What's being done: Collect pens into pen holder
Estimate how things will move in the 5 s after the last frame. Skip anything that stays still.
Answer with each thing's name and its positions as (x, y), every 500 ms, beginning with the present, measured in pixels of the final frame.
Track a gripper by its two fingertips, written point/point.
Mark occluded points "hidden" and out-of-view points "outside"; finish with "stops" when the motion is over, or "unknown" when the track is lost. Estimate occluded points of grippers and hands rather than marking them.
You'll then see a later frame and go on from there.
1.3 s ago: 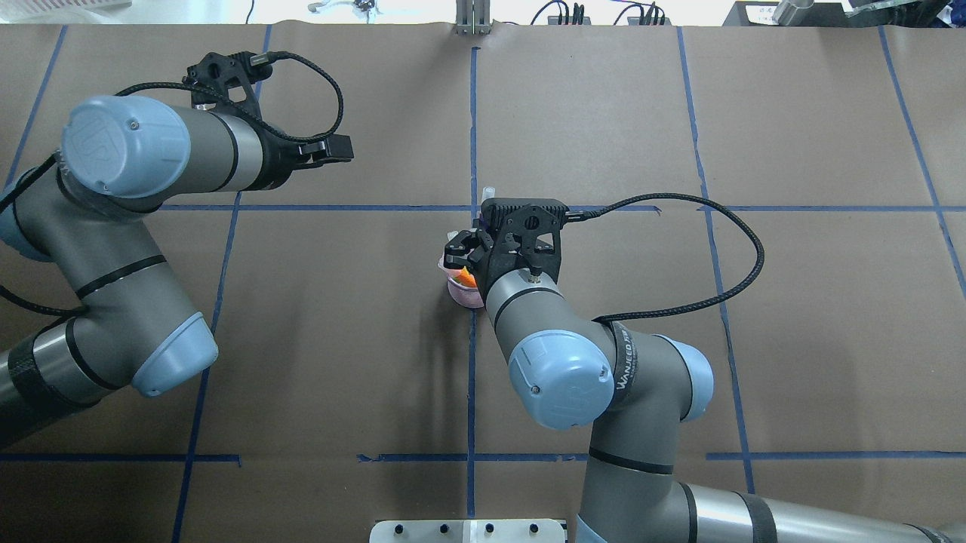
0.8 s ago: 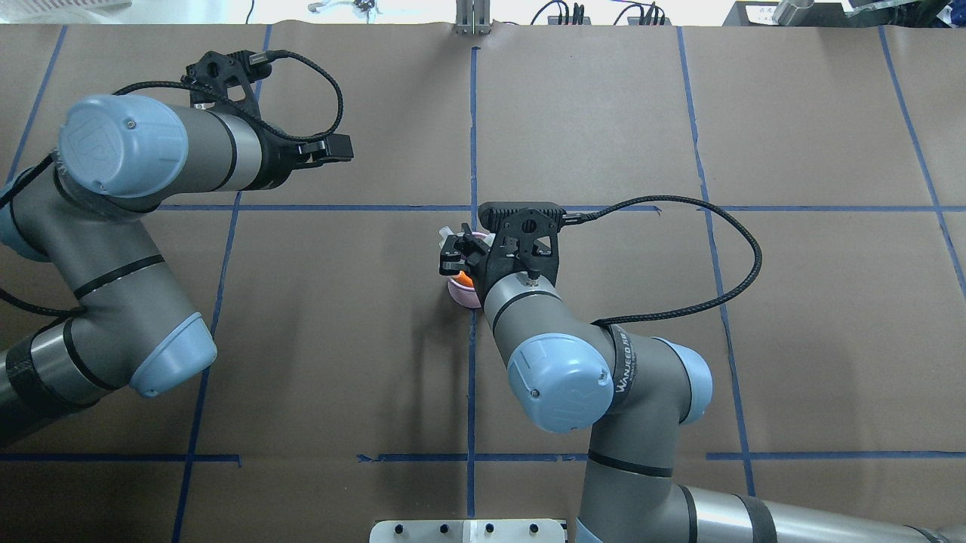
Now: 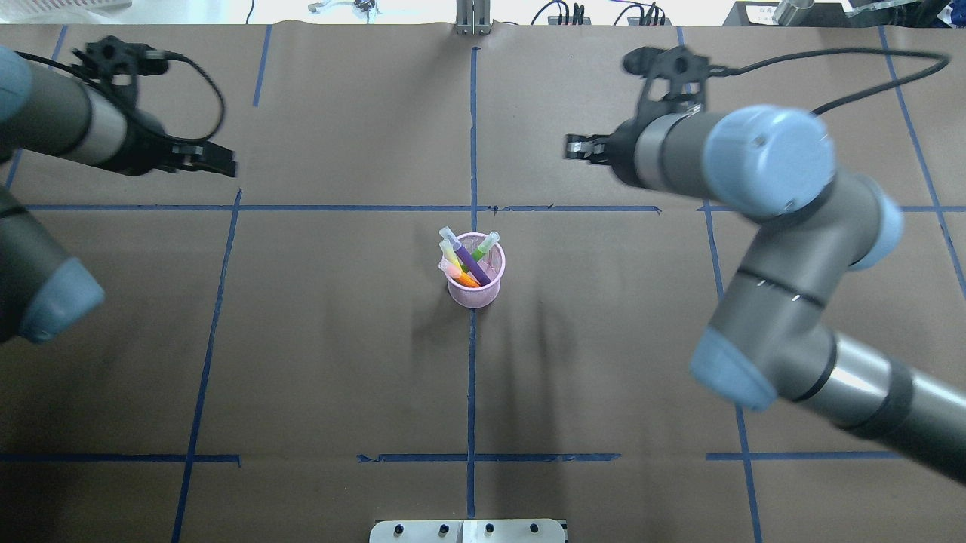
robot's left gripper: (182, 166)/(237, 169) (39, 148)/(94, 160) outside outside outside outside outside outside outside outside outside
robot's right gripper: (568, 150)/(596, 153) (736, 142)/(764, 141) (914, 173)/(942, 172) outside outside outside outside outside outside outside outside

